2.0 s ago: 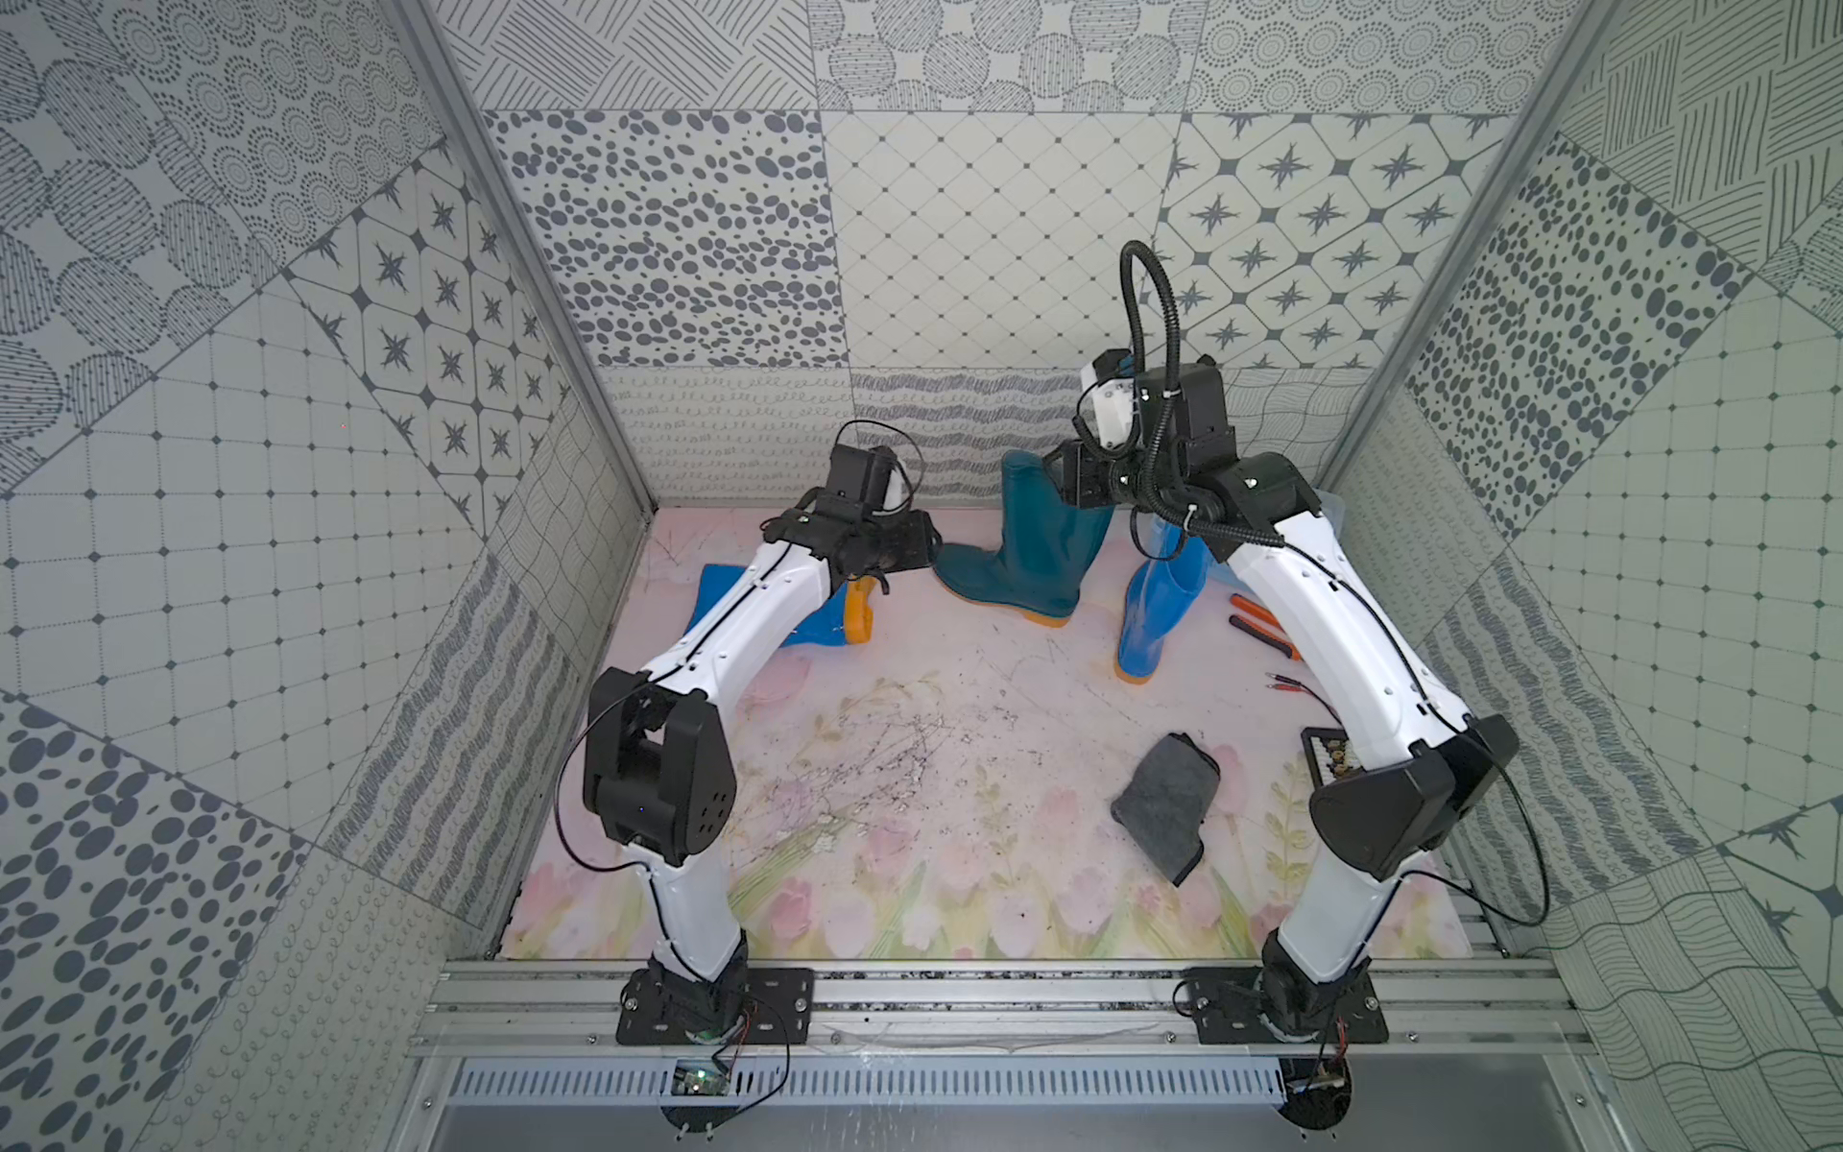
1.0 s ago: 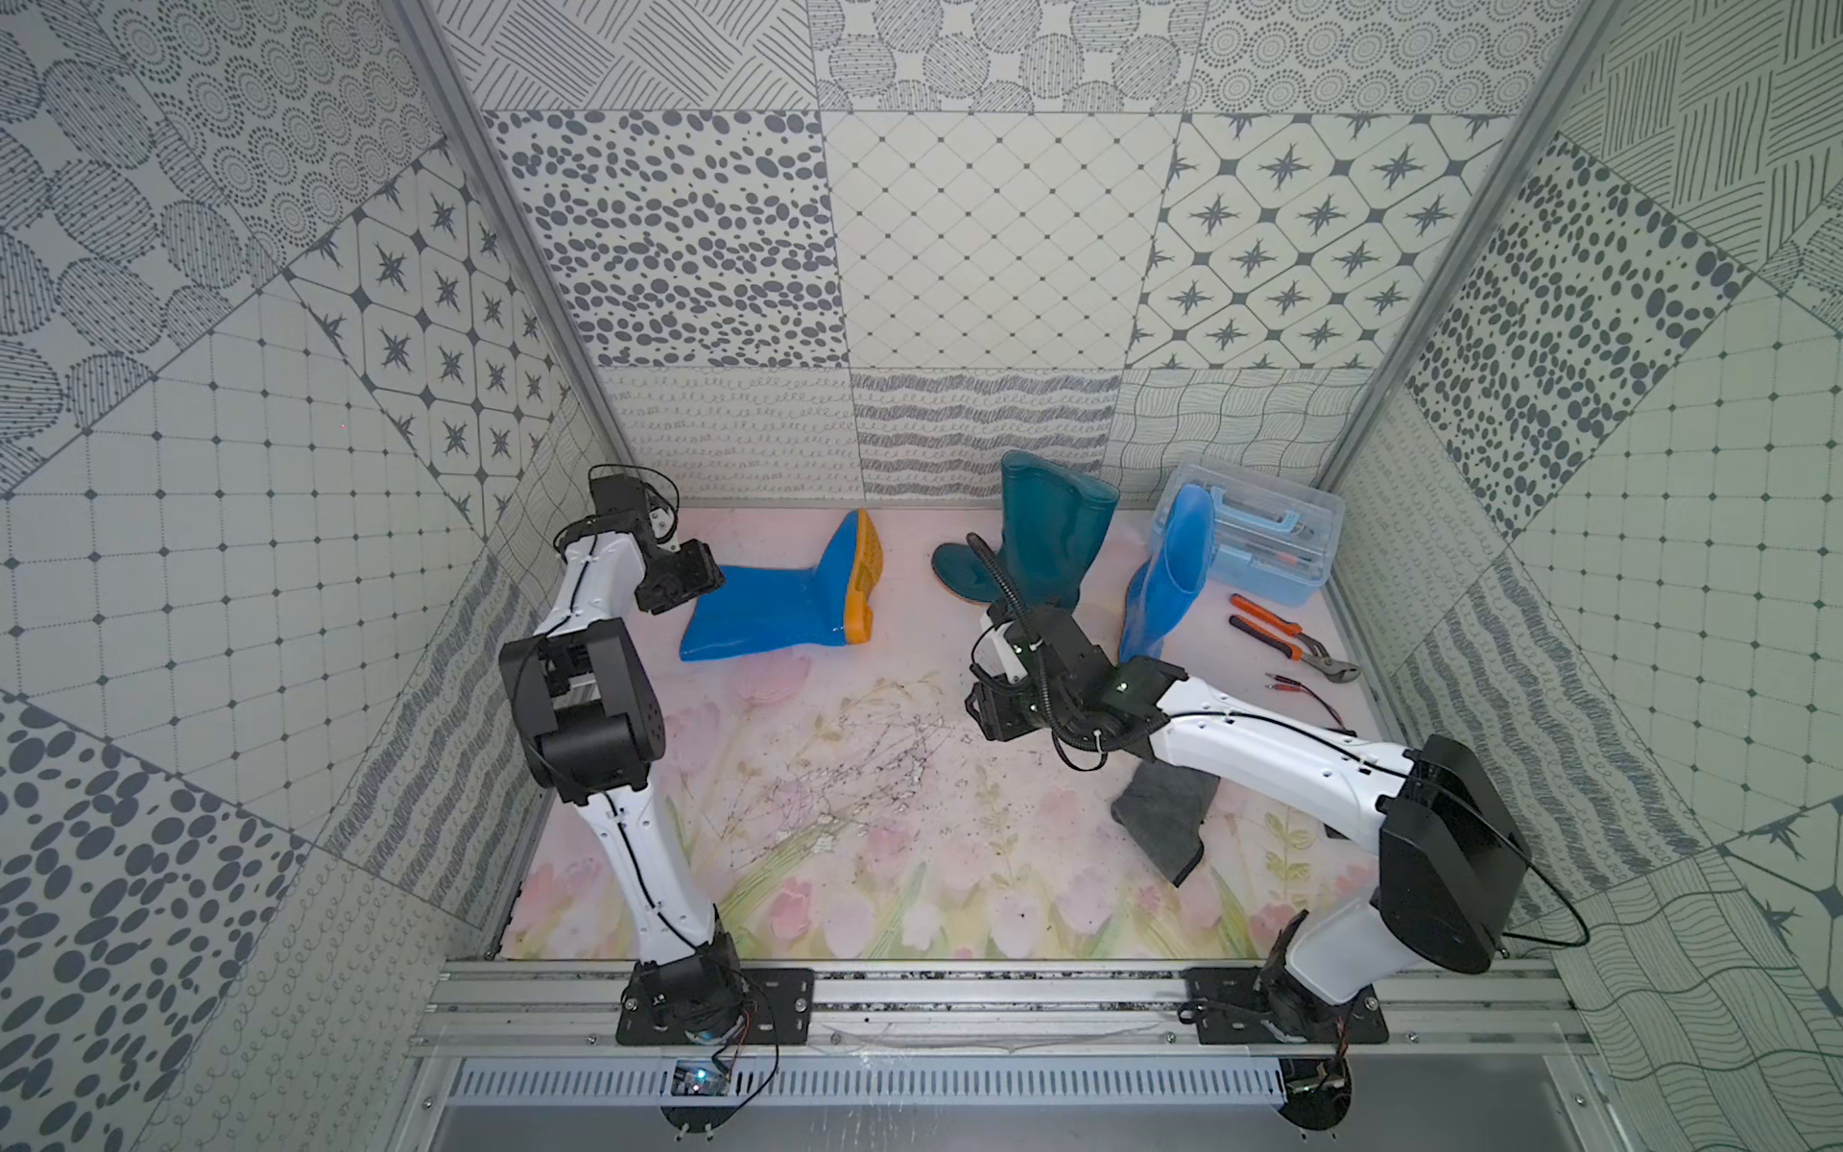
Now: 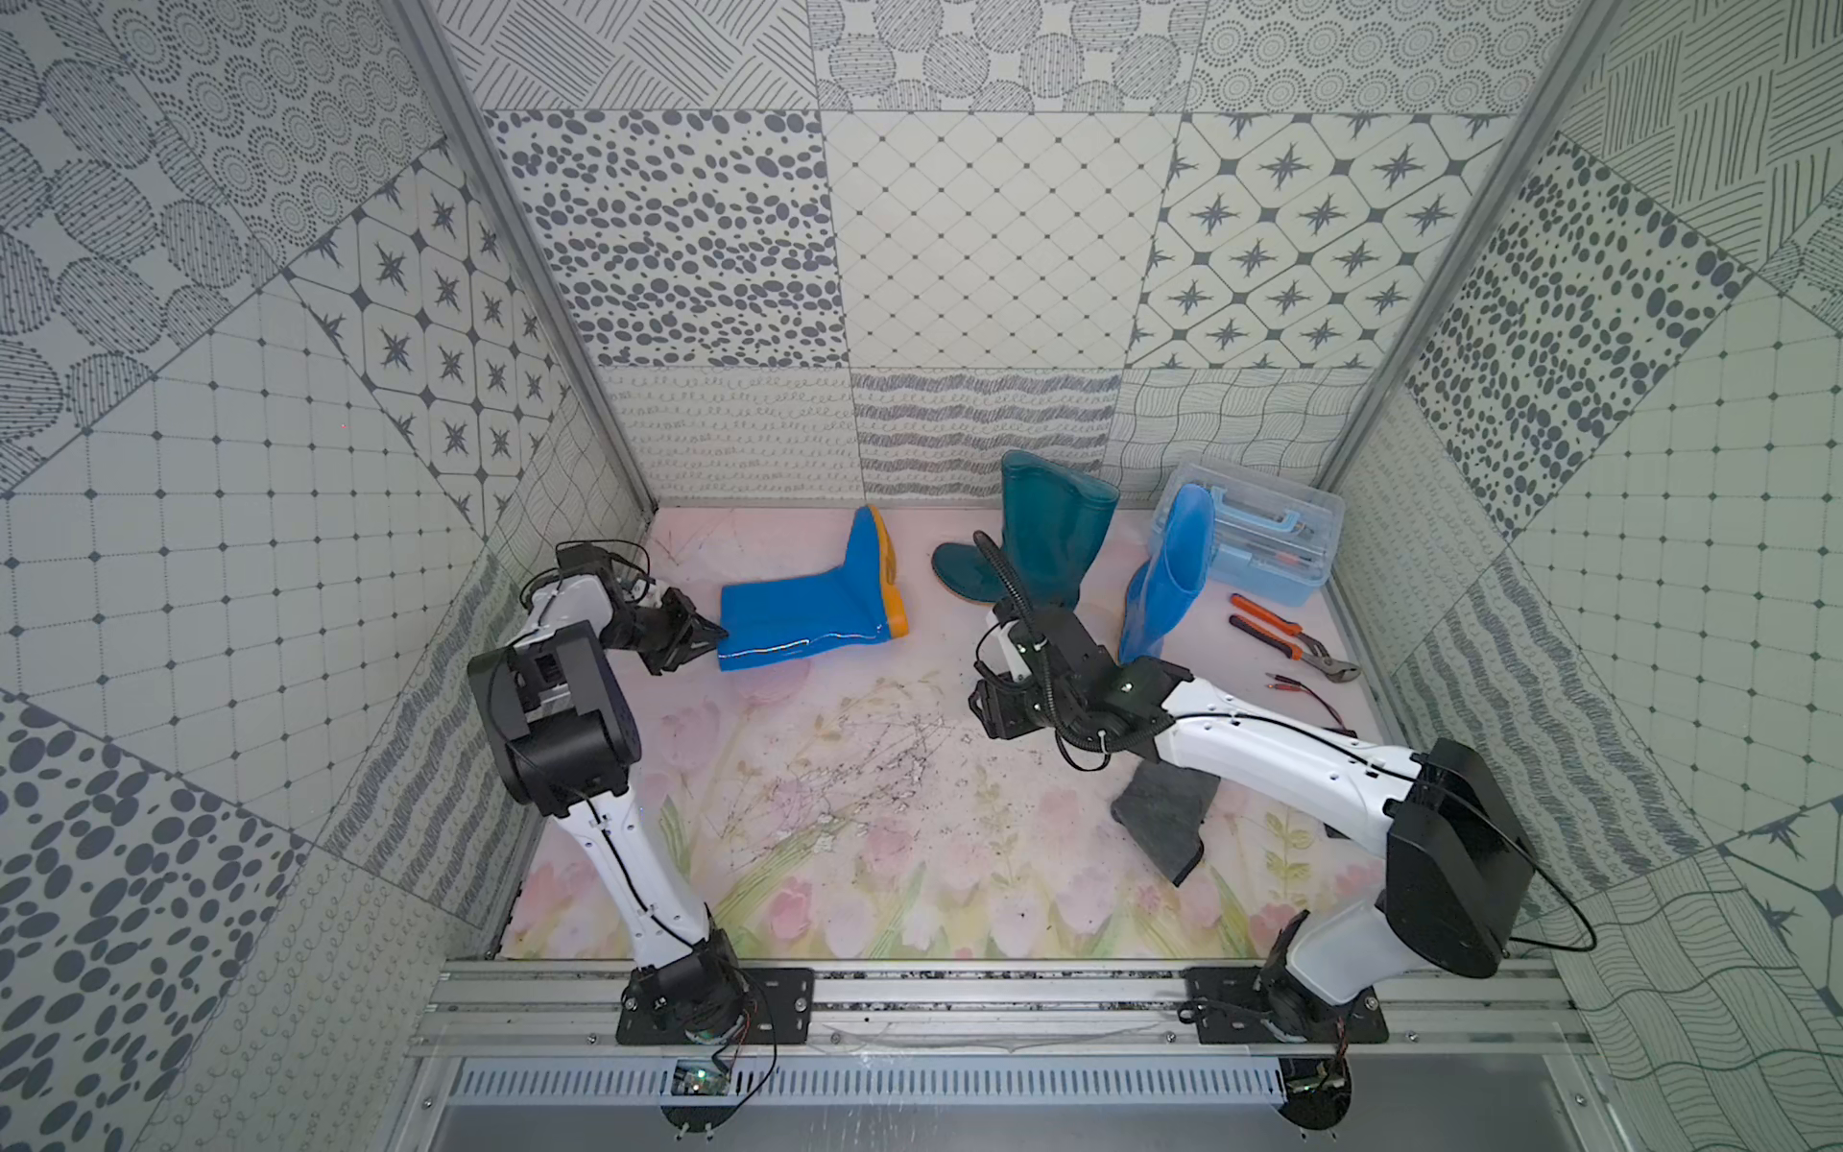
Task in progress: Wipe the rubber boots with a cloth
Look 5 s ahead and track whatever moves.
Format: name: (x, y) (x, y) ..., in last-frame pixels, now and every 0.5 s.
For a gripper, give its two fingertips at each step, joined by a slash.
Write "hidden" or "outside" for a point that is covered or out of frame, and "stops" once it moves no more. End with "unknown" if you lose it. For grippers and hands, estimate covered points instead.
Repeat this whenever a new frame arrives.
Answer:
blue rubber boot with orange sole: (821, 602) (848, 613) (841, 671) (838, 711) (852, 720) (887, 741) (917, 760) stops
grey cloth: (1166, 804) (1166, 804) (1166, 804) (1166, 804) (1166, 804) (1166, 804) (1166, 804) (1166, 804) (1163, 809) (1150, 804) (1012, 747)
robot's left gripper: (725, 642)/(730, 634) (777, 660)/(777, 659) (790, 709)/(790, 708) (774, 776)/(775, 775) (766, 780)/(766, 779) (797, 787)/(798, 786) (808, 801)/(809, 800) (799, 807)/(804, 803) (782, 808)/(804, 789) (783, 791)/(806, 771) (794, 774)/(814, 754)
robot's right gripper: (970, 703)/(1009, 691) (982, 709)/(1022, 698) (978, 705)/(1020, 695) (868, 667)/(915, 648) (864, 675)/(892, 658) (946, 710)/(956, 706) (990, 736)/(1043, 727) (1121, 805)/(1194, 811) (1122, 809)/(1188, 824) (1144, 802)/(1154, 803) (971, 725)/(981, 722)

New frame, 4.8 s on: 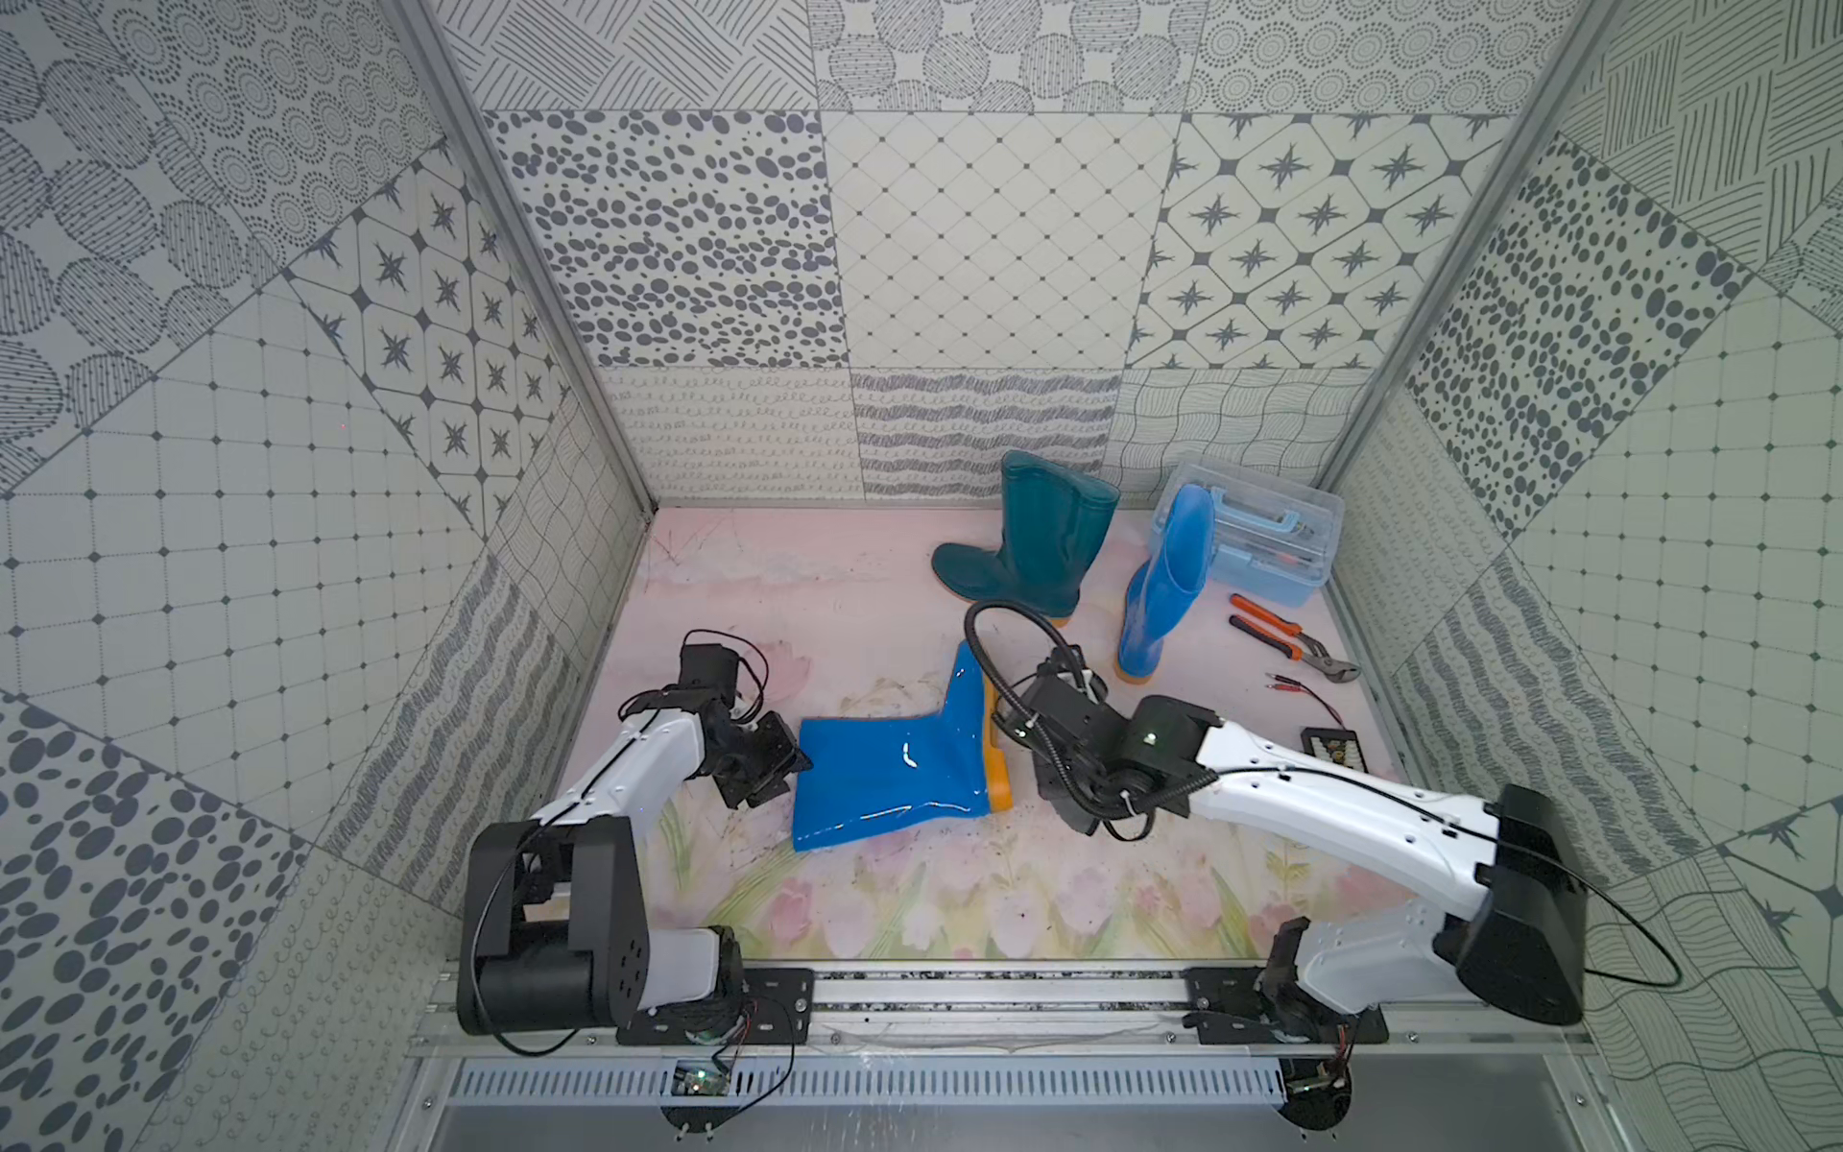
blue rubber boot with orange sole: (913, 760) (916, 760) (965, 763) (965, 763) (965, 763) (965, 763) (962, 768) stops
grey cloth: (1068, 763) (947, 729) (1008, 743) (994, 755) (994, 755) (992, 743) (1007, 675) (1007, 677) (1003, 699) (980, 726) (919, 757)
robot's left gripper: (789, 785)/(810, 765) (806, 762)/(824, 743) (842, 766)/(850, 758) (848, 745)/(862, 731) (862, 732)/(876, 718) (879, 723)/(880, 722) (866, 734)/(866, 734) (863, 742)/(864, 741) stops
robot's right gripper: (1059, 752)/(1070, 750) (935, 725)/(944, 721) (994, 751)/(1003, 749) (976, 767)/(985, 765) (976, 766)/(986, 764) (976, 757)/(985, 755) (1001, 660)/(1011, 658) (925, 738)/(934, 735) (918, 768)/(927, 767) (953, 735)/(962, 734) (923, 773)/(932, 772)

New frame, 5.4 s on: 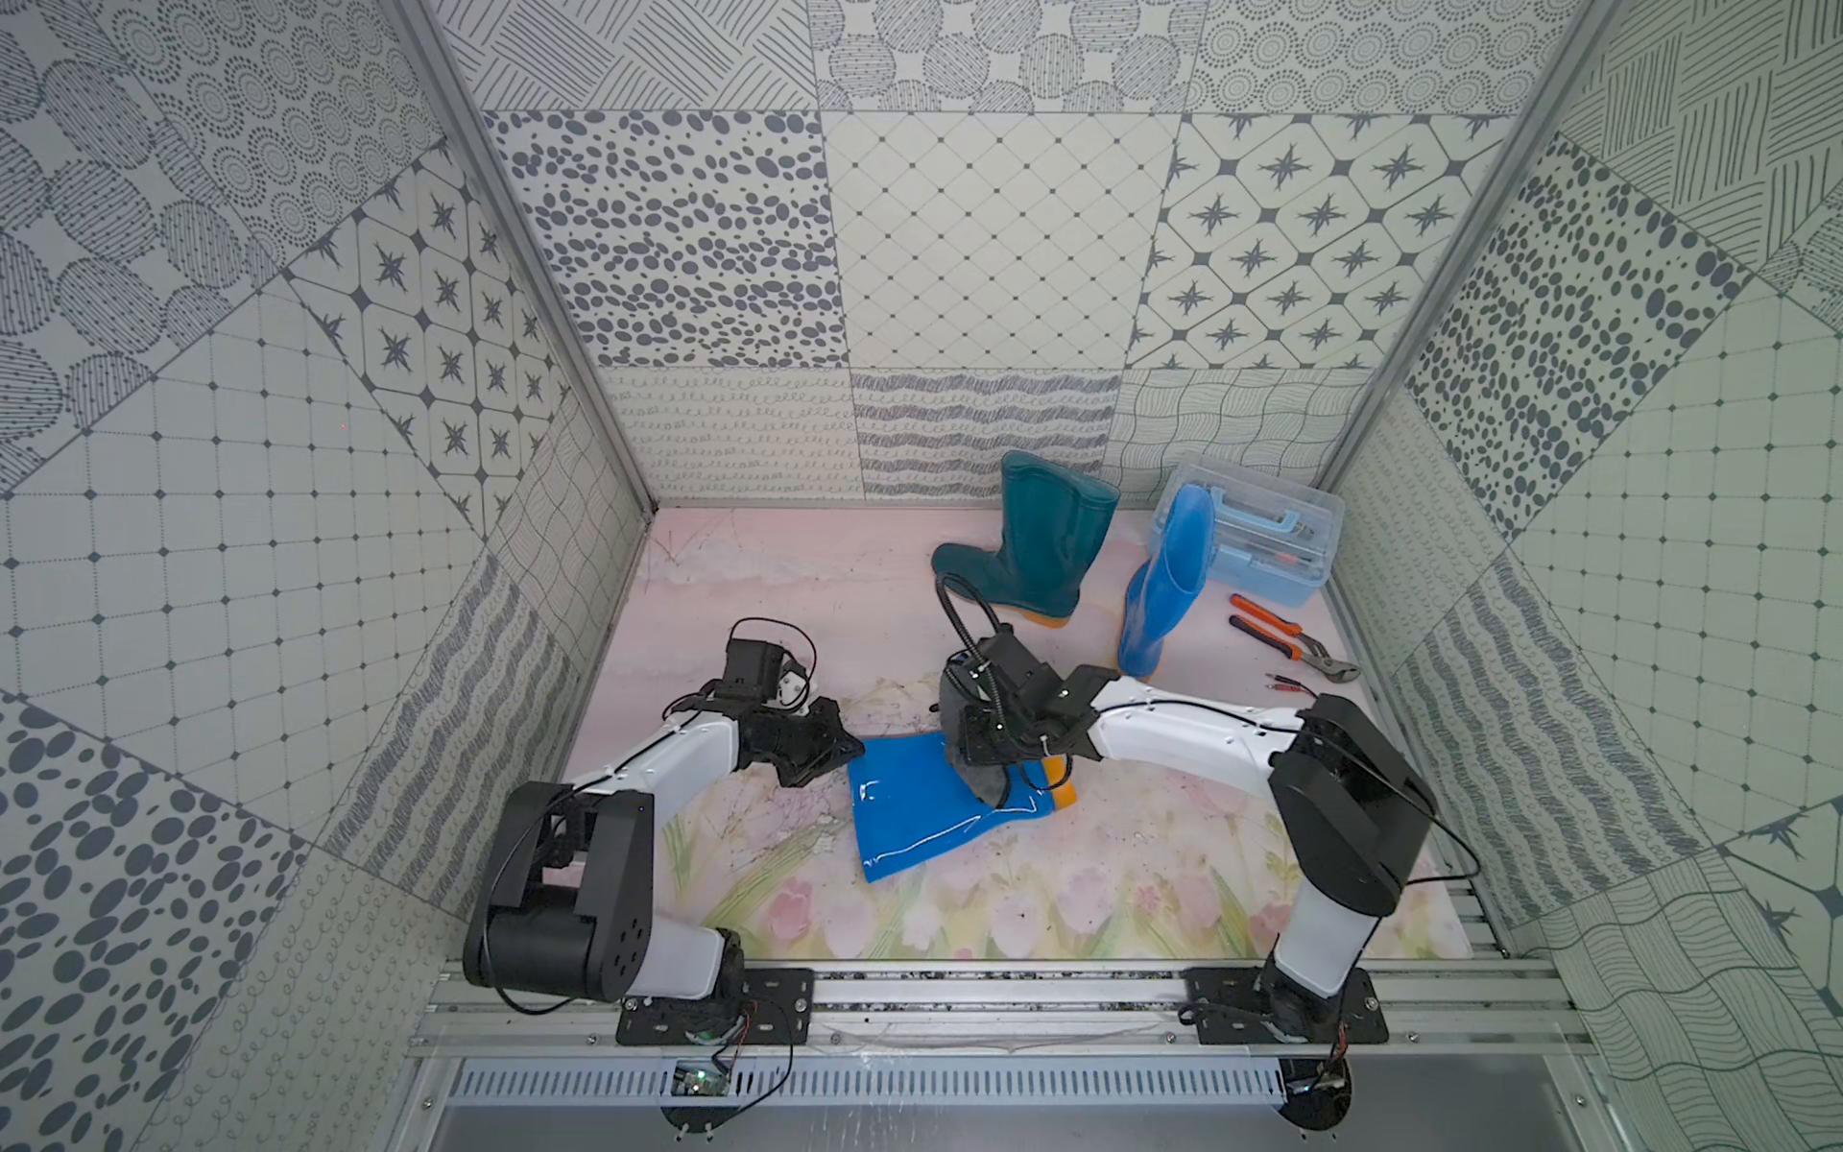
grey cloth: (976, 732) (916, 737) (908, 766) (924, 785) (994, 785) (926, 840) (1034, 804) (964, 807) (930, 776) (929, 730) (1017, 703)
robot's right gripper: (960, 748)/(969, 748) (914, 746)/(922, 746) (948, 733)/(957, 733) (934, 791)/(943, 789) (967, 808)/(976, 805) (928, 848)/(936, 844) (1006, 816)/(1015, 814) (894, 846)/(902, 842) (994, 764)/(1002, 762) (936, 730)/(945, 728) (998, 728)/(1006, 726)

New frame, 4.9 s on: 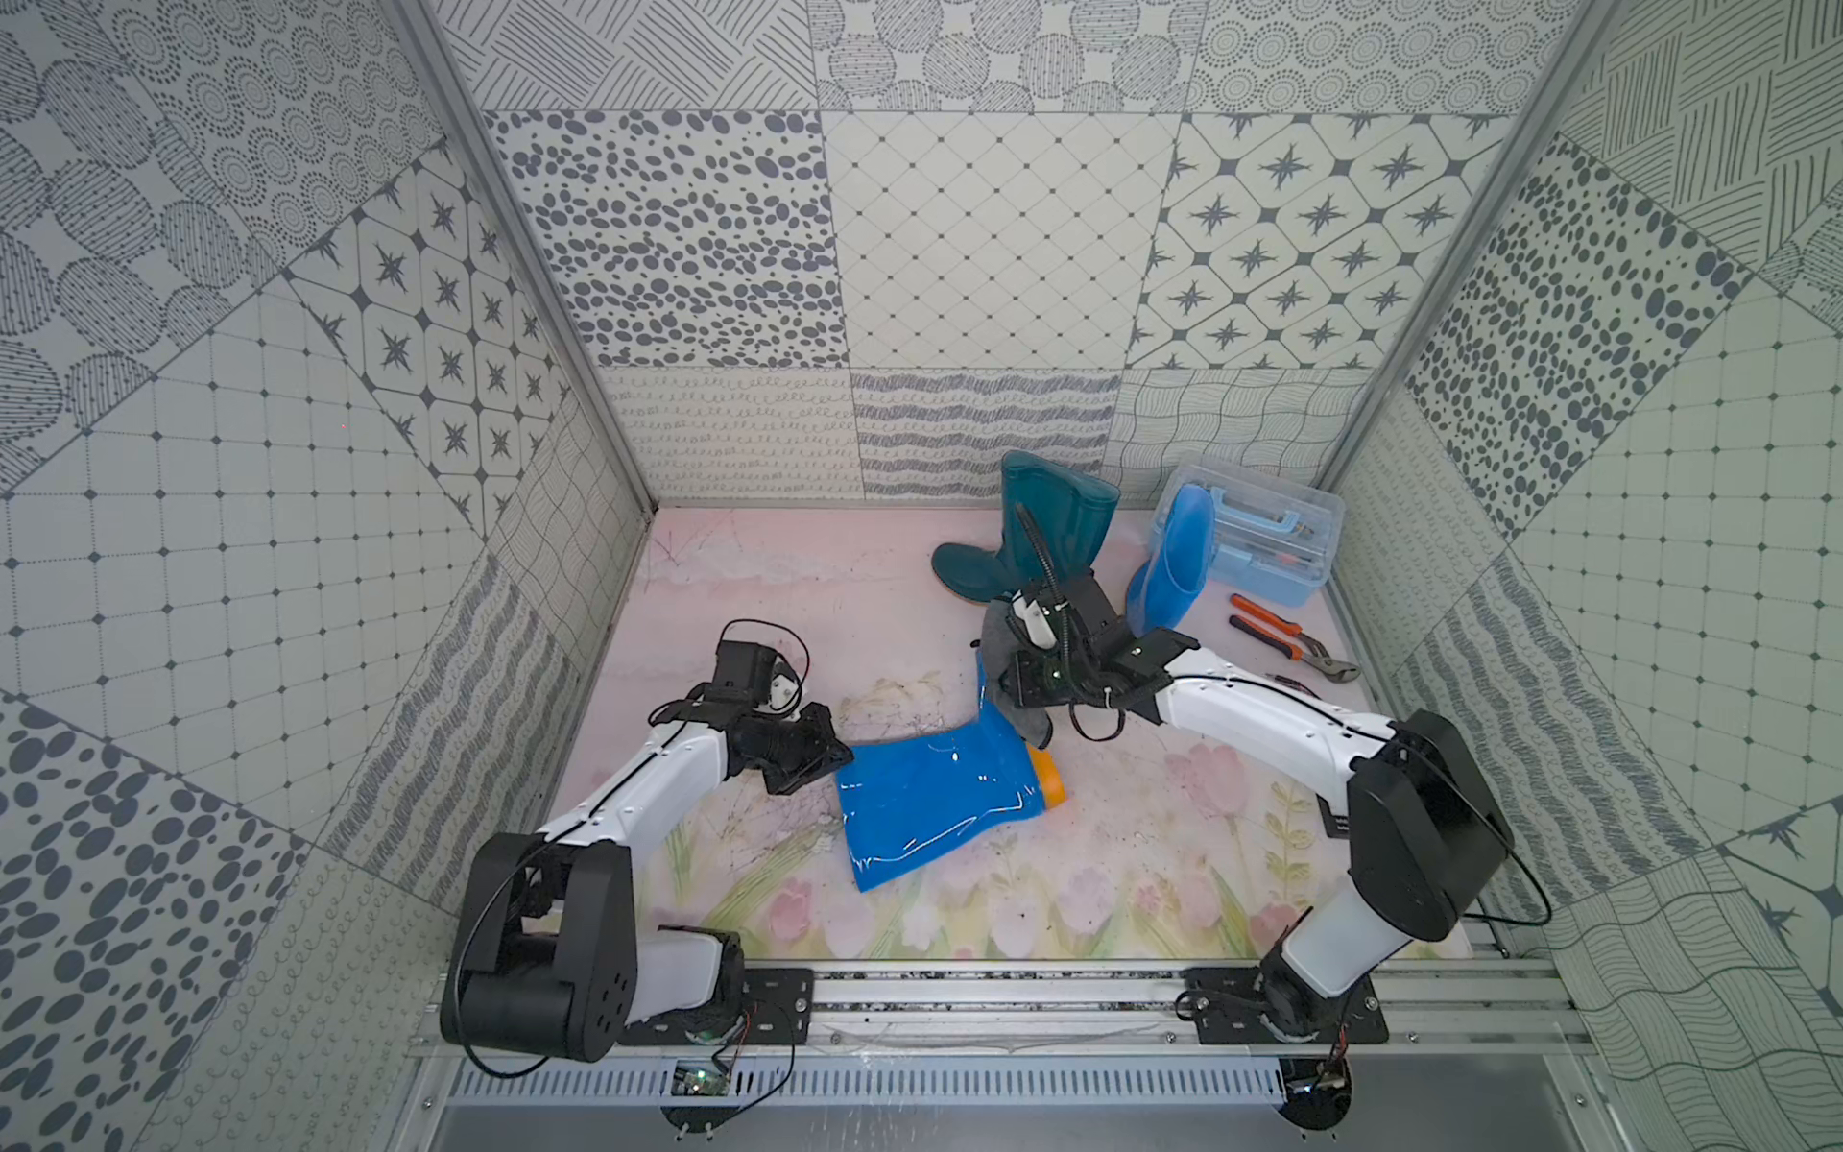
blue rubber boot with orange sole: (947, 780) (947, 783) (928, 776) (936, 786) (933, 779) (933, 778) (933, 780) (932, 780) (930, 776) (910, 766) (875, 752)
grey cloth: (1011, 674) (1042, 821) (939, 859) (940, 821) (1006, 778) (1026, 791) (1033, 819) (1025, 847) (928, 889) (885, 839) (953, 730)
robot's left gripper: (849, 758)/(850, 757) (848, 762)/(849, 761) (843, 755)/(845, 754) (841, 762)/(842, 761) (839, 741)/(840, 740) (840, 732)/(841, 732) (838, 747)/(839, 746) (838, 765)/(839, 764) (837, 767)/(838, 767) (835, 756)/(836, 756) (820, 689)/(820, 688)
robot's right gripper: (998, 685)/(1007, 684) (1028, 830)/(1037, 828) (918, 874)/(927, 870) (921, 837)/(929, 834) (1016, 769)/(1025, 768) (950, 759)/(959, 757) (975, 744)/(984, 742) (1031, 869)/(1040, 864) (905, 894)/(912, 886) (835, 902)/(842, 893) (935, 729)/(944, 723)

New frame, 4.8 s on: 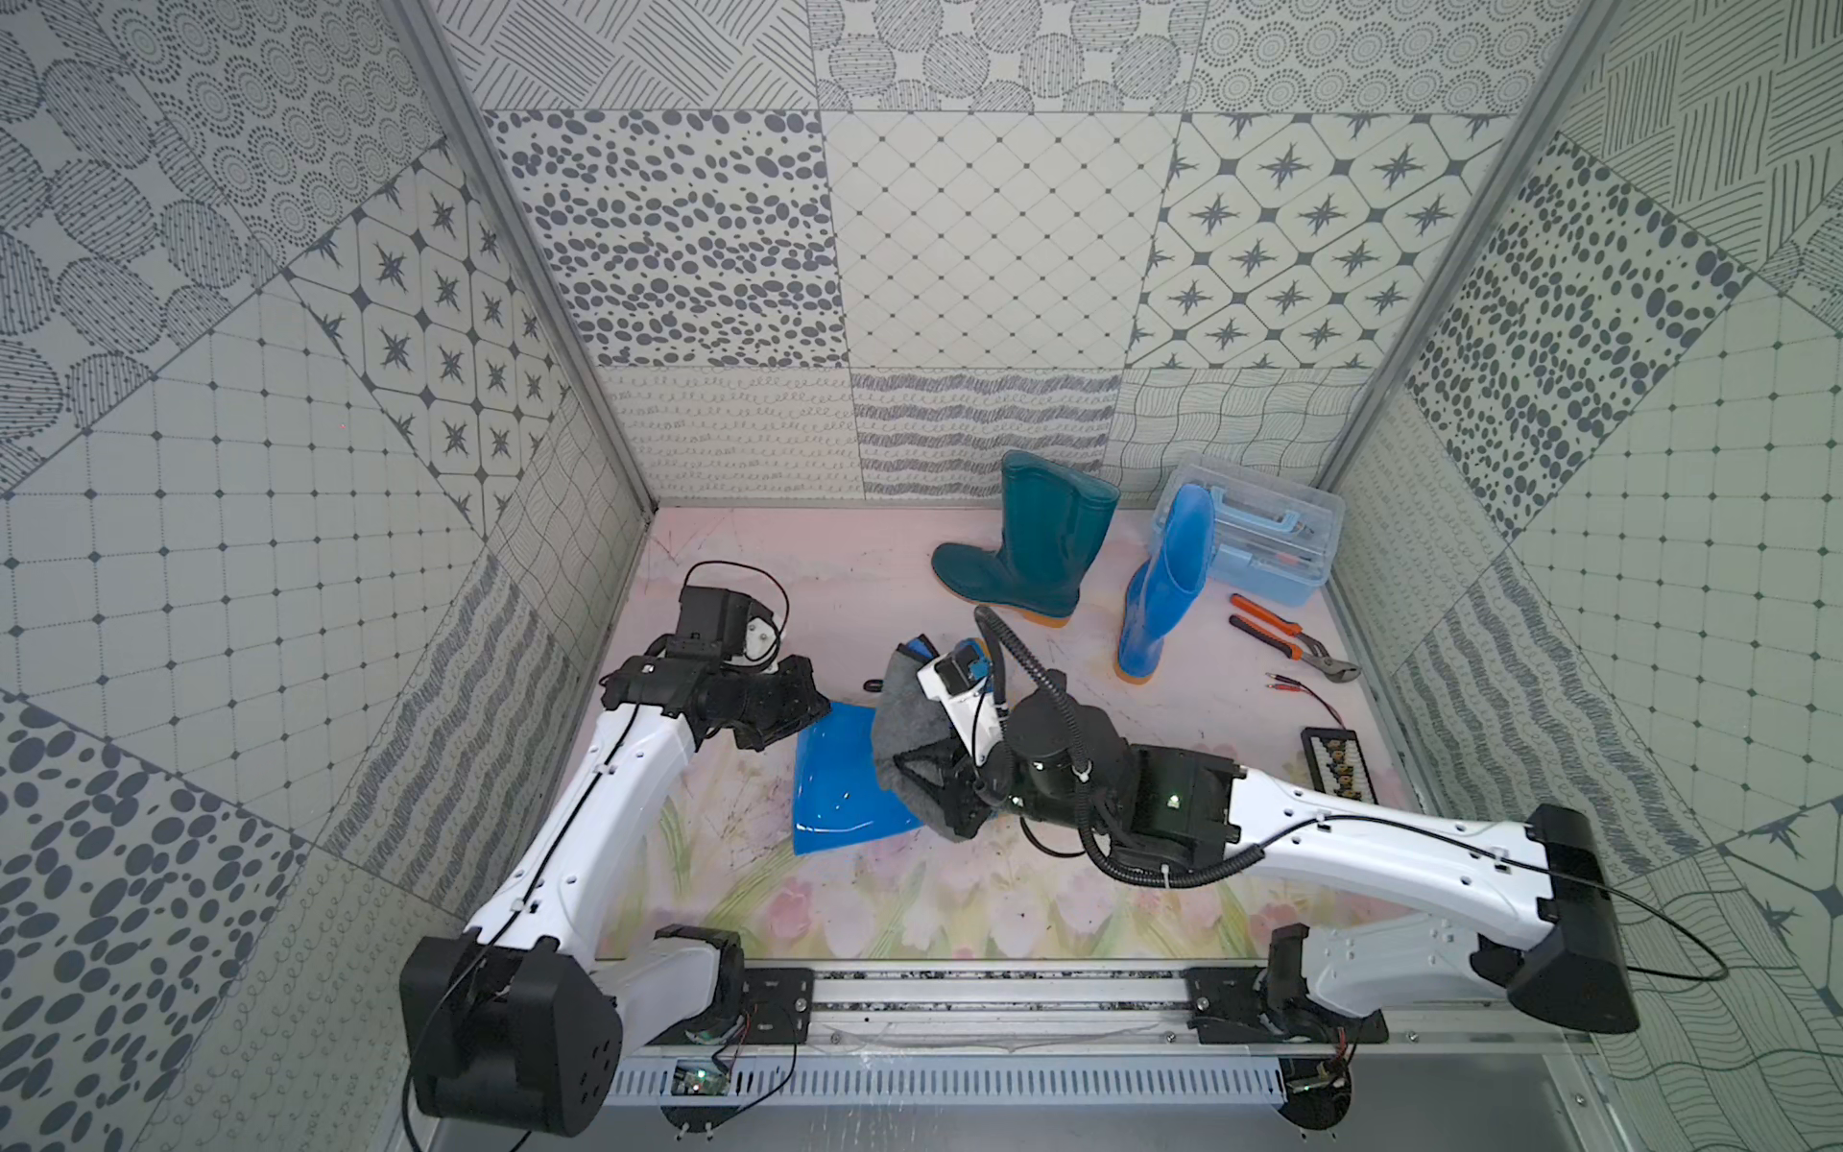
blue rubber boot with orange sole: (887, 760) (843, 746) (776, 757) (862, 760) (937, 787) (990, 816) (999, 821) (1008, 825) (1002, 816) (989, 800) (976, 792)
grey cloth: (924, 740) (994, 718) (1018, 720) (1072, 743) (1150, 765) (1187, 782) (1103, 775) (1019, 768) (968, 750) (934, 725) (910, 708)
robot's left gripper: (825, 708)/(827, 708) (803, 650)/(804, 649) (753, 672)/(755, 672) (871, 688)/(873, 687) (1029, 727)/(1030, 727) (1093, 760)/(1094, 760) (1087, 710)/(1116, 708) (887, 747)/(928, 741) (880, 813)/(914, 805) (908, 807)/(917, 805) (887, 807)/(901, 805)
robot's right gripper: (895, 758)/(903, 750) (967, 725)/(976, 721) (992, 722)/(1001, 718) (1046, 746)/(1056, 744) (1122, 760)/(1132, 759) (1173, 779)/(1183, 779) (1133, 774)/(1143, 773) (1012, 786)/(1022, 785) (917, 733)/(925, 733) (929, 722)/(937, 722) (893, 717)/(901, 717)

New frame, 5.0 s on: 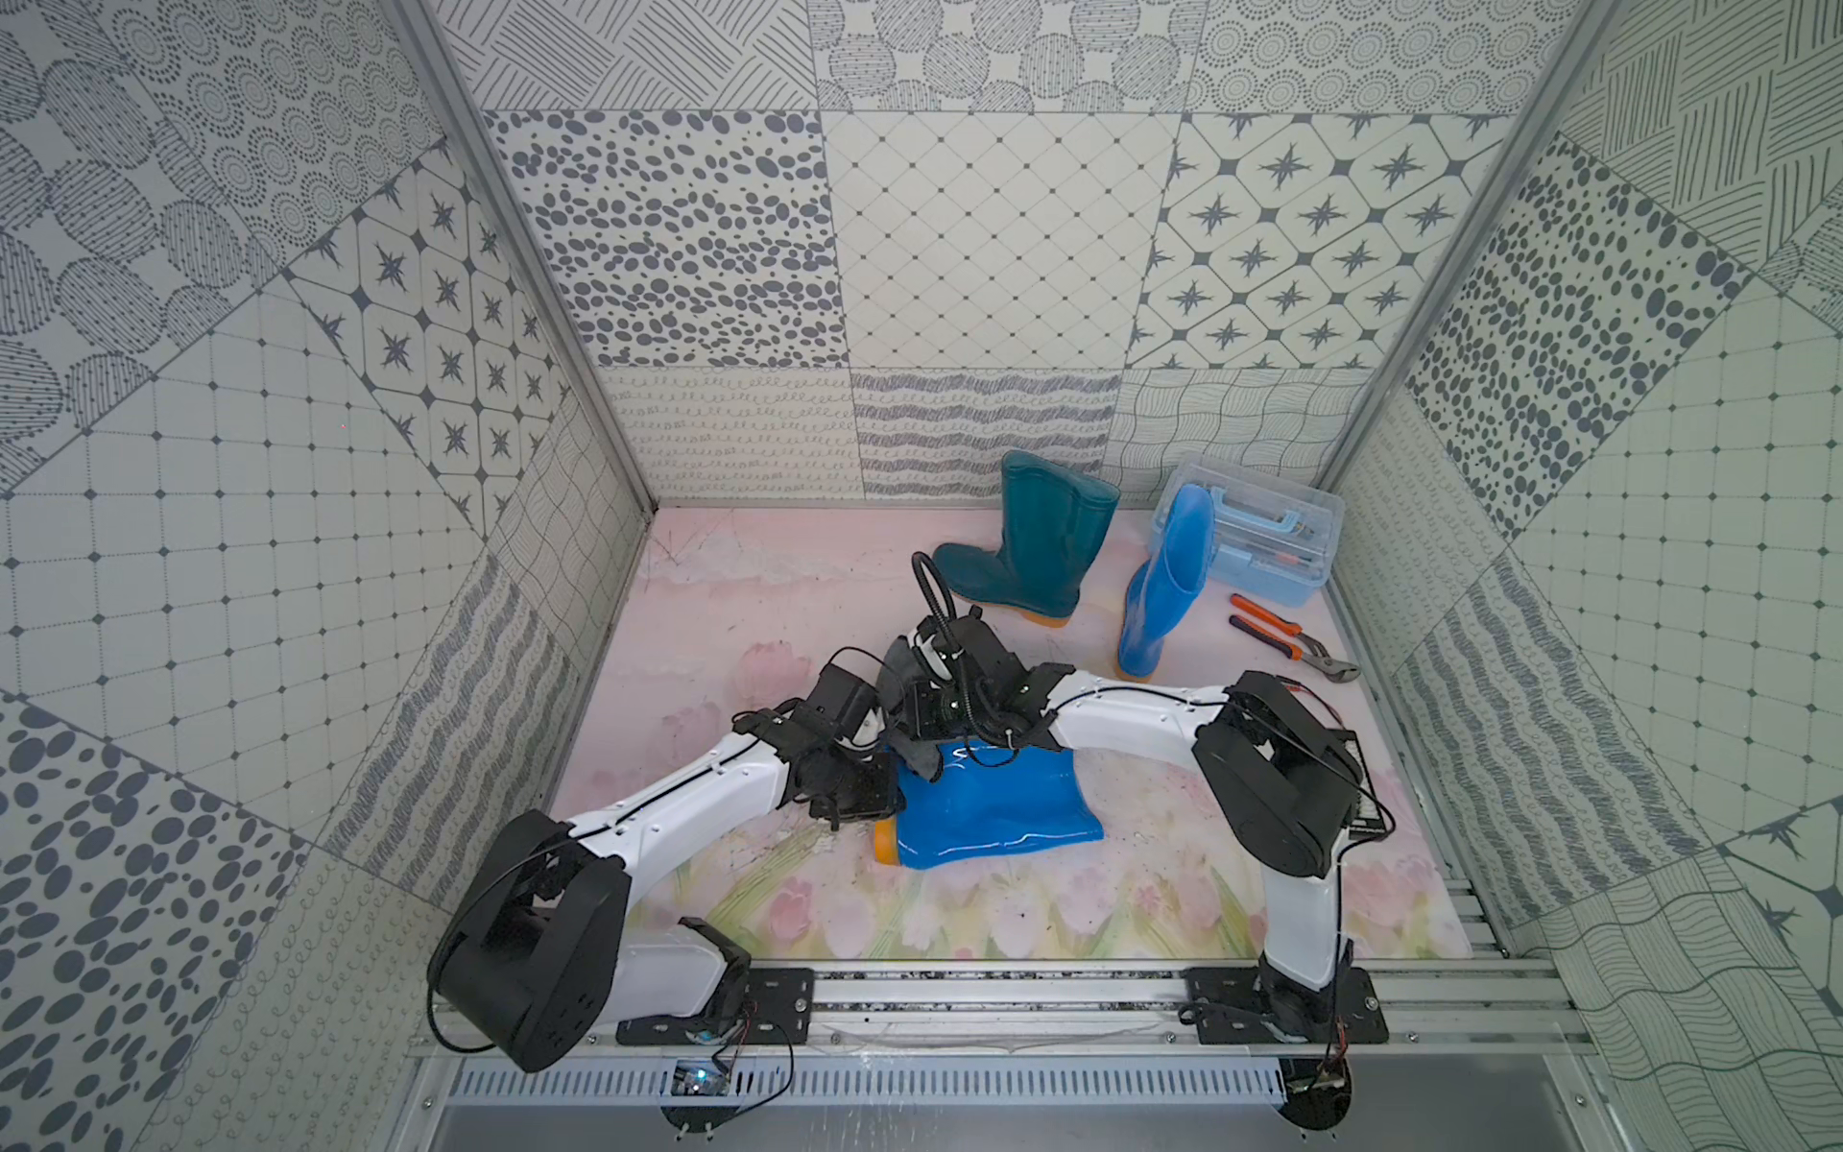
blue rubber boot with orange sole: (976, 792) (976, 792) (974, 796) (967, 781) (966, 782) (962, 782) (954, 777) (948, 775) stops
grey cloth: (910, 708) (929, 706) (938, 710) (946, 671) (978, 696) (978, 727) (911, 765) (916, 771) (944, 788) (963, 794) (1040, 780)
robot's right gripper: (893, 717)/(901, 717) (909, 719)/(917, 719) (897, 746)/(905, 746) (933, 686)/(941, 686) (880, 732)/(888, 733) (978, 725)/(986, 726) (915, 767)/(923, 767) (921, 777)/(929, 777) (991, 781)/(999, 783) (886, 827)/(895, 826) (1020, 790)/(1028, 792)

